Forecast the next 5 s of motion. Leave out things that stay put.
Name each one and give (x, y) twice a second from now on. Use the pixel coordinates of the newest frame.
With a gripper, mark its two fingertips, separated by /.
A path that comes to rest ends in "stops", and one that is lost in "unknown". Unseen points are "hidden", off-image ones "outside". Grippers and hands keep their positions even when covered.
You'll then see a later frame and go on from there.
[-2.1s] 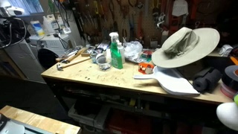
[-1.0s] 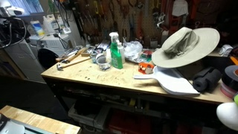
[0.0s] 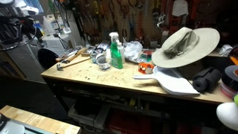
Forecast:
gripper: (41, 42)/(31, 40) (62, 44)/(56, 41) (74, 52)/(70, 49) (79, 54)/(75, 52) (83, 56)/(80, 53) (86, 58)/(83, 55) (87, 59)/(84, 56) (90, 59)/(86, 56) (90, 59)/(87, 56) (90, 59)/(89, 58) (91, 59)/(89, 58)

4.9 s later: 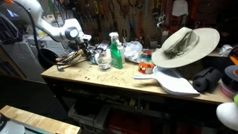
wooden-handled hammer: (73, 65) (73, 64) (72, 62) (71, 58) (73, 54) (76, 51) (78, 48) (76, 47) (74, 46) stops
gripper: (91, 59)/(89, 58) (91, 58)/(90, 57) (88, 52)/(86, 52) (83, 45)/(82, 44) (82, 39)/(81, 39) (83, 37)/(82, 35) (81, 34)/(81, 33) (76, 33)/(76, 31) (72, 32)/(73, 31) stops

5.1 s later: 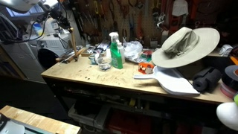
wooden-handled hammer: (74, 46) (75, 45) (75, 45) (75, 44) (75, 44) (75, 43) (77, 41) (78, 40) stops
gripper: (72, 32)/(73, 31) (72, 31)/(73, 30) (72, 31)/(73, 30) (72, 31)/(73, 30) (70, 31)/(72, 29) (70, 30)/(72, 29) (72, 29)/(74, 28) (73, 29)/(75, 27) (73, 28)/(76, 26) stops

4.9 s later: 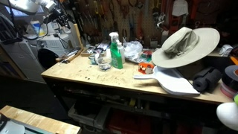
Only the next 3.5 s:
gripper: (71, 28)/(76, 24) (70, 27)/(74, 25) (70, 27)/(72, 26) (67, 28)/(67, 28) (62, 29)/(61, 31) (63, 29)/(58, 31) (64, 31)/(56, 32) (65, 33)/(56, 33)

